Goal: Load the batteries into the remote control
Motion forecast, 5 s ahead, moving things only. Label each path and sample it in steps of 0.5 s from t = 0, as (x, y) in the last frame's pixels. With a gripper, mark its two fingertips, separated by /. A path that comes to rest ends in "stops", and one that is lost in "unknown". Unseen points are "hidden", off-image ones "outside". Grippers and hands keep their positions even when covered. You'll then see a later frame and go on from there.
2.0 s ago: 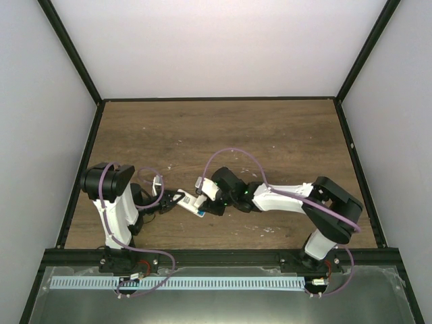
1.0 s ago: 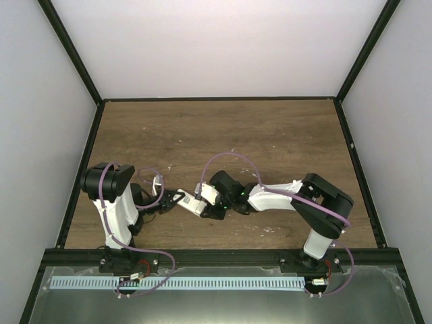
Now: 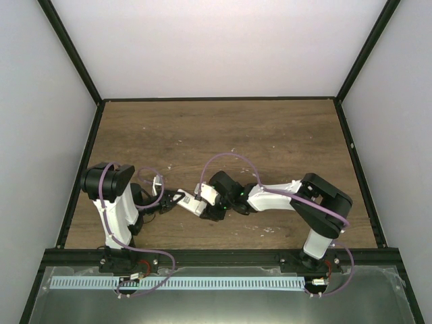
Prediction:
robot's right gripper: (201, 216)/(206, 201) (199, 214)/(205, 196) (199, 208)/(207, 191) (199, 208)/(207, 191) (198, 210)/(204, 197) (199, 212)/(203, 201) (198, 212)/(202, 202) (198, 213)/(202, 203) (193, 220)/(196, 209) (194, 221)/(198, 210) (201, 206)/(206, 197)

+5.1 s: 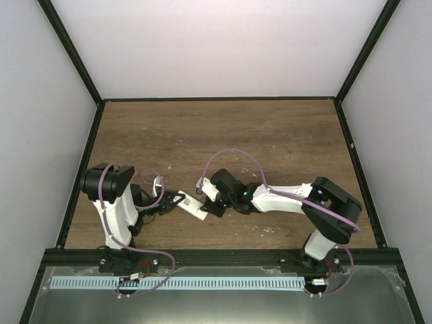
white remote control: (191, 205) (190, 205) (191, 202) (191, 197) (192, 193) (192, 191) (190, 191) (190, 190) (192, 190) (188, 191) (188, 195)
white battery cover: (200, 213) (200, 213) (200, 209) (201, 204) (202, 200) (202, 198) (200, 198) (200, 196) (202, 196) (198, 199) (198, 204)
robot's left gripper: (184, 196)/(184, 195) (184, 196)/(184, 195) (184, 196)/(184, 195) (184, 194)/(184, 193) (184, 183)/(184, 182) (183, 182)/(183, 180) (182, 179)/(182, 178) (183, 182)/(184, 181) (185, 181)/(186, 180) (181, 182)/(181, 181) (183, 186)/(183, 186)
robot's right gripper: (202, 207)/(206, 199) (200, 210)/(204, 203) (197, 207)/(200, 201) (200, 201)/(206, 191) (211, 199)/(220, 187) (214, 203)/(223, 192) (207, 198)/(215, 187) (206, 201)/(214, 190) (206, 202)/(215, 191) (210, 210)/(217, 195) (206, 209)/(212, 193)

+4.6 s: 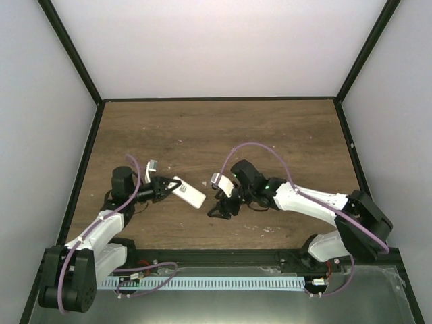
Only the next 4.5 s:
white remote control: (188, 192) (189, 196) (192, 200) (193, 202) (192, 204) hidden hidden hidden hidden (210, 184)
white battery cover: (197, 200) (198, 205) (200, 209) (201, 212) (201, 213) hidden hidden hidden hidden hidden
robot's left gripper: (181, 184)/(181, 183) (183, 187)/(183, 186) (187, 189)/(187, 189) (188, 191)/(188, 191) (188, 192)/(188, 192) (182, 187)/(186, 185) (160, 179)/(169, 174) (159, 183)/(168, 177) (159, 183)/(168, 177) (158, 180)/(169, 174)
robot's right gripper: (209, 213)/(216, 197) (204, 208)/(209, 192) (199, 211)/(201, 200) (197, 209)/(198, 205) (197, 209)/(197, 207) (198, 206)/(198, 204) (211, 181)/(213, 179) (213, 182)/(215, 180) (204, 196)/(216, 180) (212, 181)/(235, 167)

